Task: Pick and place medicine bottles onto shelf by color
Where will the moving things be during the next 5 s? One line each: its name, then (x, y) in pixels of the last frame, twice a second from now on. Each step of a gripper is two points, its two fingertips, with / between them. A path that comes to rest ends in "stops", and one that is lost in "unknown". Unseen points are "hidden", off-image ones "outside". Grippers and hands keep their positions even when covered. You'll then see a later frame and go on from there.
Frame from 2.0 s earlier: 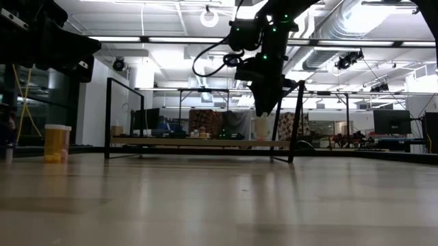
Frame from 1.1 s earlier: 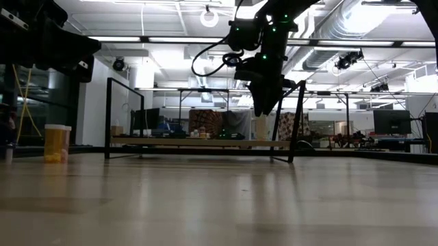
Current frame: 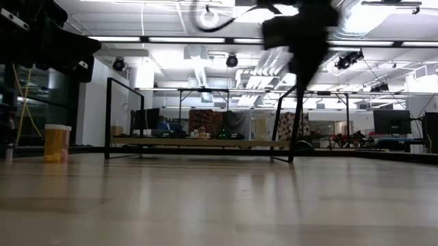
amber medicine bottle: (55, 143) (55, 143) (55, 143) (55, 143) (55, 143) (55, 143) (55, 143) (55, 143) (55, 143) (55, 143) (62, 136)
robot's left gripper: (99, 23)/(98, 22) (99, 23)/(98, 22) (100, 16)/(100, 16) outside outside (81, 20)/outside (57, 46)/(70, 31) (36, 92)/(56, 89) (48, 113)/(70, 109) (44, 117)/(64, 115) (54, 116)/(65, 114)
robot's right gripper: (301, 95)/(299, 101) (306, 15)/(299, 31) outside outside/(275, 10) (277, 3)/(276, 15) (278, 7)/(276, 18) stops

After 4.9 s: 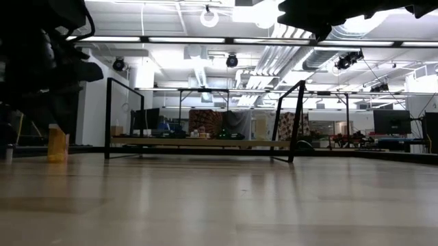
amber medicine bottle: (58, 143) (80, 108) (133, 61) (162, 57) (160, 86) (157, 114) (159, 121) (163, 121) (166, 122) (169, 122) (182, 115)
robot's left gripper: (53, 116)/(66, 114) (59, 103)/(68, 99) (147, 18)/(152, 7) (166, 58)/(169, 56) (171, 100)/(172, 100) (160, 101)/(162, 101) (160, 106)/(162, 105) (164, 105)/(165, 105) (166, 104)/(165, 105) (171, 104)/(171, 104) (180, 102)/(182, 101)
robot's right gripper: (278, 8)/(276, 19) (278, 8)/(276, 19) (278, 8)/(276, 19) (276, 11)/(275, 21) (275, 22)/(275, 32) stops

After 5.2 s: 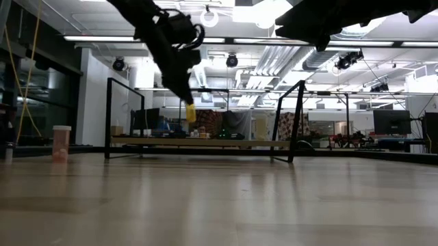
amber medicine bottle: (190, 111) (222, 93) (238, 118) (241, 124) (241, 124) (241, 125) (242, 127) stops
robot's left gripper: (190, 93)/(192, 92) (222, 76)/(225, 74) (238, 106)/(241, 105) (242, 106)/(245, 105) (243, 107)/(246, 106) (240, 111)/(244, 109) (246, 108)/(249, 106) (245, 109)/(248, 107) (244, 112)/(248, 110) (245, 110)/(250, 108) (236, 100)/(242, 97)

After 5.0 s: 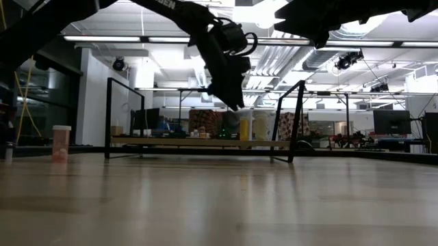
pink medicine bottle: (61, 144) (61, 144) (61, 144) (61, 144) (61, 144) (61, 144) (65, 144) (66, 144) (66, 144) (66, 144) (78, 133)
robot's left gripper: (236, 100)/(242, 97) (236, 54)/(242, 46) (190, 21)/(189, 6) (91, 52)/(89, 35) (68, 76)/(69, 68) (67, 92)/(66, 87) (45, 114)/(46, 116) (65, 113)/(68, 110) (68, 113)/(71, 110) (62, 117)/(64, 115) (65, 121)/(66, 121)

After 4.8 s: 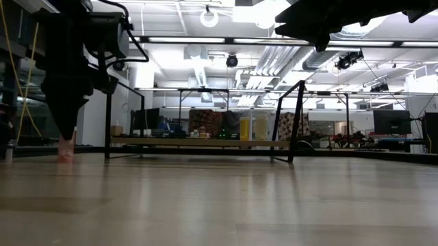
pink medicine bottle: (66, 144) (96, 115) (126, 87) (162, 70) (228, 102) (242, 117) (244, 128) stops
robot's left gripper: (65, 121)/(66, 121) (65, 121)/(66, 121) (85, 102)/(87, 99) (166, 44)/(168, 37) (234, 82)/(237, 80) (236, 111)/(239, 111) (242, 109)/(245, 109) (243, 109)/(247, 109) (242, 103)/(246, 102) (243, 61)/(247, 56) outside

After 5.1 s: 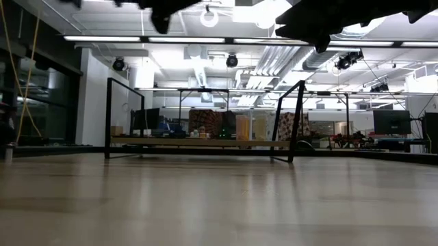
teal medicine bottle: hidden hidden hidden hidden hidden hidden hidden hidden (356, 48) (251, 46) (255, 73)
robot's right gripper: (275, 21)/(275, 32) (285, 12)/(283, 27) outside outside outside outside outside outside (370, 21)/(367, 40) (256, 41)/(257, 46) (256, 90)/(257, 90)

